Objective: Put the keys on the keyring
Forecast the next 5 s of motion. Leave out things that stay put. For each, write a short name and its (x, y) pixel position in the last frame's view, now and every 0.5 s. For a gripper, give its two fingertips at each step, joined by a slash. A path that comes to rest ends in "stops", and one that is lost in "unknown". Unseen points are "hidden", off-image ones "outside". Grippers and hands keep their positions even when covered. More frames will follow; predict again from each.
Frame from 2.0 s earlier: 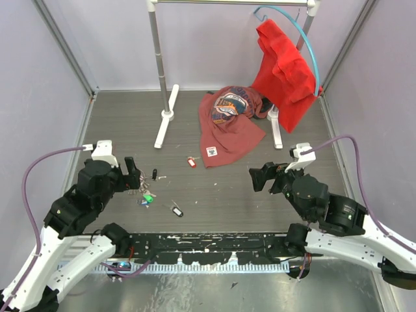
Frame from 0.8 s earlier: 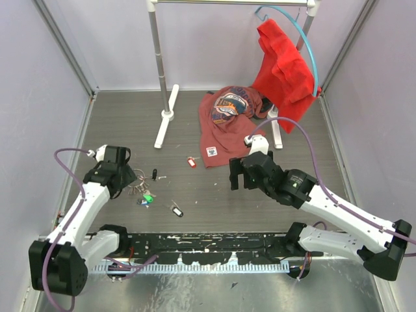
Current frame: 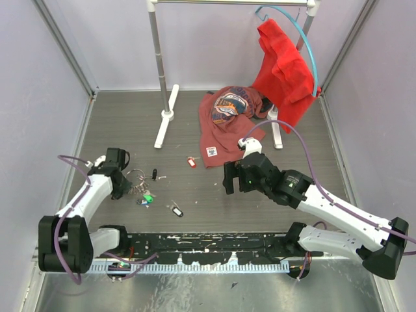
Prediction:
keyring with green and black tagged keys: (141, 183) (141, 183) (141, 183) (141, 175) (170, 165) (203, 169) (209, 179) (214, 179) (217, 178) (217, 178) (218, 174)
robot's left gripper: (122, 194)/(125, 192) (131, 193)/(134, 191) (133, 189)/(133, 189) (137, 174)/(137, 174) (170, 158)/(170, 158) (201, 167)/(201, 167) (209, 177)/(209, 177) (212, 174)/(212, 174) (214, 175)/(214, 175) (214, 173)/(214, 173) (208, 162)/(215, 175)
robot's right gripper: (225, 183)/(248, 176) (224, 183)/(246, 176) (224, 183)/(246, 177) (228, 179)/(251, 172) (228, 170)/(248, 159) (221, 179)/(232, 165) (225, 169)/(236, 164) (219, 167)/(227, 167) (216, 168)/(221, 168) stops

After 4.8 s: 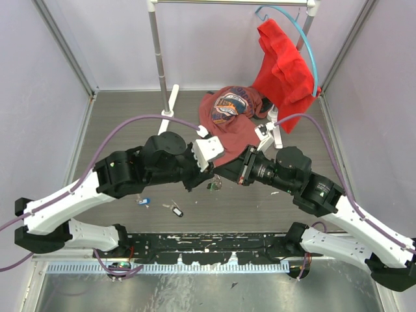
keyring with green and black tagged keys: (215, 178) (223, 169) (227, 163) (228, 161) stops
robot's left gripper: (212, 170)/(214, 174) (197, 162)/(203, 172) (208, 161)/(213, 172) (216, 166)/(218, 171) (211, 156)/(214, 162) (217, 161)/(220, 166) (216, 157)/(219, 163) (219, 160)/(221, 165) (217, 157)/(221, 164) (218, 158)/(221, 163) (220, 161)/(222, 165)
robot's right gripper: (215, 170)/(216, 170) (227, 159)/(227, 159) (227, 153)/(227, 153) stops

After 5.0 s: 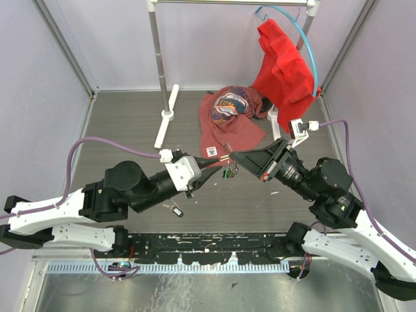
keyring with green and black tagged keys: (229, 161) (230, 162) (230, 161) (227, 165) (224, 168) (225, 170) (228, 172) (227, 170) (228, 172) stops
robot's right gripper: (229, 152)/(229, 152) (230, 152)/(230, 152) (230, 152)/(230, 152) (242, 149)/(244, 148) (255, 152)/(259, 151) (228, 166)/(232, 166) (227, 165)/(230, 165) (226, 164)/(228, 164) stops

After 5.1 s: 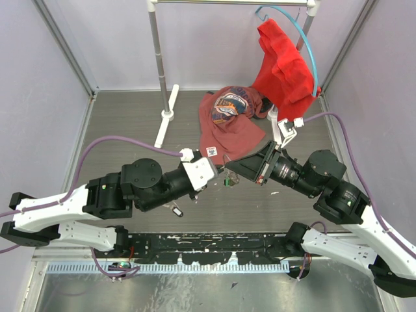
keyring with green and black tagged keys: (230, 172) (232, 169) (230, 170) (229, 170) (229, 170) (230, 170) (230, 170) (229, 170) (233, 165) (238, 161) (243, 164)
robot's left gripper: (223, 168)/(223, 168) (212, 159)/(217, 169) (222, 163)/(227, 172) (225, 166)/(225, 166) (224, 166)/(224, 166) (224, 166)/(224, 166) (224, 166)/(224, 166) (224, 166)/(224, 166) (218, 161)/(222, 167) (192, 160)/(198, 165) (173, 160)/(184, 167)
robot's right gripper: (225, 163)/(226, 163) (228, 160)/(229, 161) (227, 161)/(228, 161) (226, 162)/(227, 162) (227, 161)/(229, 161) (226, 160)/(228, 161) (226, 160)/(227, 161) (225, 160)/(226, 160) (229, 157)/(230, 158) (237, 148)/(239, 149) (241, 148)/(243, 149)

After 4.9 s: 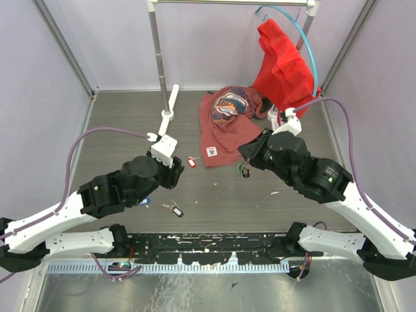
keyring with green and black tagged keys: (243, 164) (242, 162) (235, 161) (227, 161) (222, 161) (220, 161) (220, 162) (219, 163) (218, 164) (216, 167) (214, 171)
robot's left gripper: (173, 160)/(184, 166) (172, 161)/(184, 168) (190, 155)/(202, 166) (207, 153)/(213, 160) (213, 153)/(217, 158) (215, 152)/(217, 154) (217, 155)/(217, 155) (217, 155)/(217, 155) (213, 156)/(213, 156) (210, 159)/(210, 159) (208, 162)/(208, 162)
robot's right gripper: (241, 148)/(243, 149) (240, 148)/(242, 149) (236, 148)/(238, 149) (222, 149)/(224, 150) (220, 150)/(221, 150) (218, 150)/(220, 151) (218, 150)/(220, 151) (217, 149)/(221, 150) (227, 148)/(235, 150) (221, 152)/(228, 155) (215, 159)/(221, 162)

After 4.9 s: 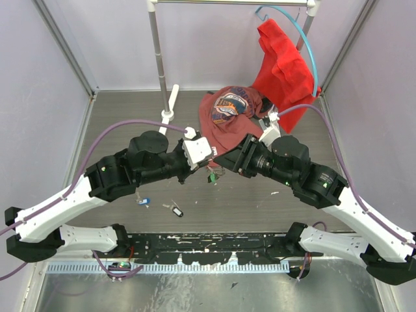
keyring with green and black tagged keys: (214, 171) (213, 171) (215, 170) (218, 168) (220, 165) (223, 163) (225, 161) (227, 160) (222, 160) (218, 160) (218, 161)
robot's left gripper: (208, 161)/(208, 161) (209, 163)/(209, 163) (209, 163)/(209, 163) (208, 161)/(210, 165) (198, 159)/(203, 168) (196, 157)/(203, 169) (197, 155)/(206, 169) (200, 155)/(208, 169) (206, 149)/(213, 162) (209, 150)/(214, 159) (214, 155)/(214, 155)
robot's right gripper: (216, 159)/(222, 162) (210, 160)/(215, 162) (211, 160)/(214, 162) (213, 160)/(213, 160) (220, 157)/(220, 158) (223, 155)/(224, 155) (227, 153)/(228, 154) (228, 153)/(229, 153) (221, 153)/(221, 153) (219, 153)/(220, 153) (217, 152)/(218, 153)

